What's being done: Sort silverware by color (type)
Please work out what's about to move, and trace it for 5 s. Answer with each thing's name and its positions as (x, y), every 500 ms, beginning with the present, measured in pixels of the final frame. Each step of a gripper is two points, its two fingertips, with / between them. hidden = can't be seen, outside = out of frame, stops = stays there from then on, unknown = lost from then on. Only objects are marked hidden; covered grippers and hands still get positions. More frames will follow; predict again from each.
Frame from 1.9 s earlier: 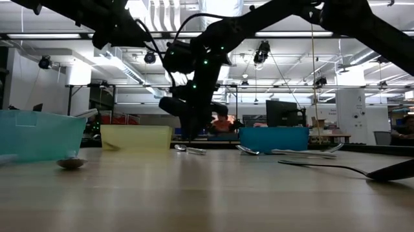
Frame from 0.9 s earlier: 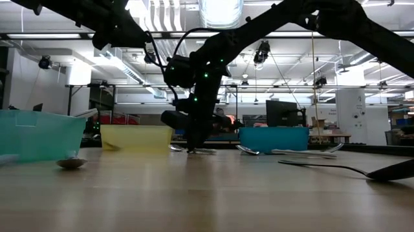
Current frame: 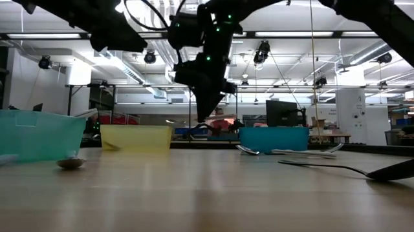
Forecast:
large silver spoon: (200, 120) (187, 123) (175, 126) (176, 118) (170, 113) (183, 108) (196, 104) (207, 99) (204, 97) (202, 90) (199, 86)
robot's left gripper: (143, 51)/(146, 47) (140, 51)/(140, 46) (144, 61)/(143, 56) (162, 92)/(160, 91) (167, 99)/(165, 99) (168, 109)/(166, 110) (160, 103)/(157, 105) (148, 59)/(146, 56) (178, 69)/(178, 68) (188, 85)/(190, 87) (193, 89)/(195, 91)
robot's right gripper: (205, 121)/(205, 121) (191, 129)/(191, 129) (182, 126)/(182, 126) (184, 119)/(184, 119) (176, 111)/(177, 111) (183, 112)/(183, 112) (193, 110)/(194, 110) (217, 100)/(217, 100) (210, 99)/(211, 99) (208, 90)/(208, 90) (204, 86)/(204, 86)

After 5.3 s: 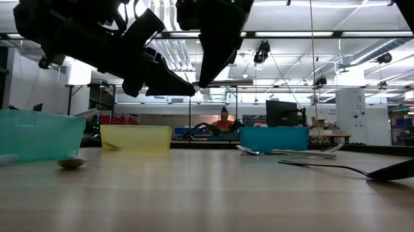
large silver spoon: (199, 85) (197, 84) (180, 70) (134, 39) (129, 23) (125, 8) (128, 4) (137, 8) (146, 11) (158, 27) (170, 46)
robot's left gripper: (192, 89)/(194, 91) (191, 88)/(193, 90) (178, 72)/(179, 73) (126, 45)/(123, 40) (116, 32)/(112, 26) (134, 13)/(133, 7) (148, 6)/(150, 1) (148, 6)/outside (147, 9)/outside (151, 18)/(153, 9) (168, 44)/(170, 39)
robot's right gripper: (204, 86)/(204, 86) (197, 82)/(198, 83) (205, 27)/(206, 30) (193, 18)/(195, 23) (176, 14)/(178, 25) outside/(184, 12) outside outside outside (182, 34)/(182, 34) (182, 28)/(182, 28)

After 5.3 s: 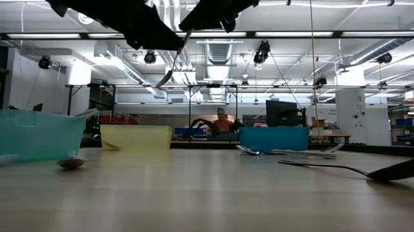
large silver spoon: (178, 57) (179, 57) (179, 57) (174, 53) (162, 45) (107, 53) (73, 82) (56, 106) (54, 116) (52, 126) (52, 128)
robot's left gripper: (181, 48)/(183, 44) (184, 48)/(184, 47) (184, 47)/(184, 47) (182, 45)/(182, 45) (168, 44)/(168, 44) (111, 49)/(111, 49) (68, 84)/(68, 84) (42, 111)/(42, 111) (31, 118)/(30, 118) (31, 118)/(29, 118) (86, 52)/(85, 51)
robot's right gripper: (182, 29)/(183, 29) (183, 29)/(183, 30) (182, 29)/(183, 29) (184, 32)/(186, 35) (193, 20)/(198, 27) (214, 16)/(217, 24) (211, 25)/(214, 32) (211, 25)/(214, 32) (211, 26)/(215, 33) (211, 26)/(215, 33) (229, 46)/(236, 55)

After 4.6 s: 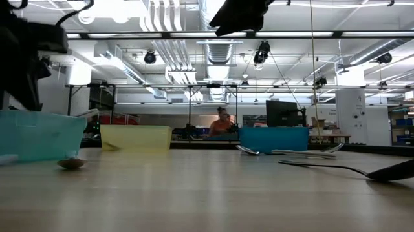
black fork: (308, 151) (308, 151) (308, 151) (308, 151) (308, 151) (308, 151) (308, 151) (308, 151) (313, 152) (321, 152) (326, 152)
robot's left gripper: (34, 111)/(32, 110) (94, 42)/(93, 41) (121, 34)/(121, 34) (144, 48)/(143, 48) (147, 52)/(147, 53) stops
robot's right gripper: (212, 27)/(216, 35) (233, 49)/(240, 59) (257, 81)/(268, 88) (284, 120)/(291, 121) (290, 132)/(283, 131) (272, 135)/(276, 134) (270, 142)/(271, 142) (276, 155)/(276, 155) (292, 157)/(292, 157) (321, 157)/(321, 157) (329, 140)/(330, 140)

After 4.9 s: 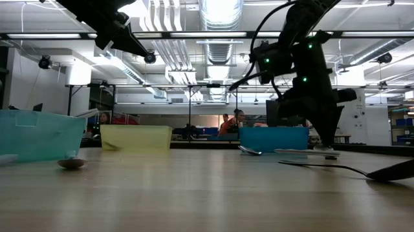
black fork: (326, 152) (326, 152) (326, 152) (327, 152) (332, 151) (347, 145) (325, 123) (287, 100) (255, 83) (229, 76) (212, 83)
robot's left gripper: (146, 54)/(146, 55) (145, 56)/(144, 57) (145, 56)/(144, 57) (144, 57)/(144, 58) (144, 57)/(144, 58) (143, 58)/(143, 59) (142, 59)/(143, 60) (149, 52)/(149, 53) (152, 48)/(152, 48) (153, 45)/(153, 46) (142, 43)/(142, 44)
robot's right gripper: (331, 143)/(331, 142) (332, 144)/(333, 144) (319, 144)/(330, 144) (319, 158)/(332, 157) (332, 157)/(333, 157) (352, 149)/(353, 149) (332, 126)/(332, 126) (256, 80)/(256, 80) (231, 66)/(231, 66) (220, 77)/(220, 77) (202, 87)/(202, 87)

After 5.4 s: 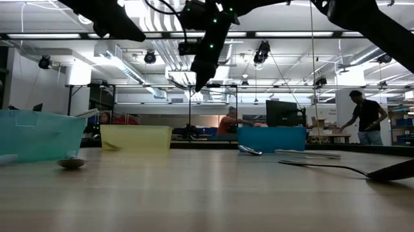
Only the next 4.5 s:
black fork: (199, 89) (199, 75) (193, 60) (191, 56) (190, 52) (186, 46) (175, 50) (164, 49) (162, 42) (164, 38)
robot's left gripper: (143, 40)/(145, 38) (148, 63)/(154, 60) (161, 58)/(164, 50) (168, 55)/(170, 47) (167, 48)/(167, 48) (163, 47)/(163, 47) (153, 56)/(153, 56) (140, 45)/(140, 45) (132, 31)/(132, 31) (132, 34)/(132, 34)
robot's right gripper: (198, 90)/(198, 90) (202, 75)/(202, 75) (195, 61)/(195, 60) (193, 59)/(193, 59) (190, 58)/(190, 57) (190, 63)/(192, 57) (198, 54)/(199, 49) (203, 25)/(202, 31) (196, 43)/(197, 51) (191, 35)/(191, 44)

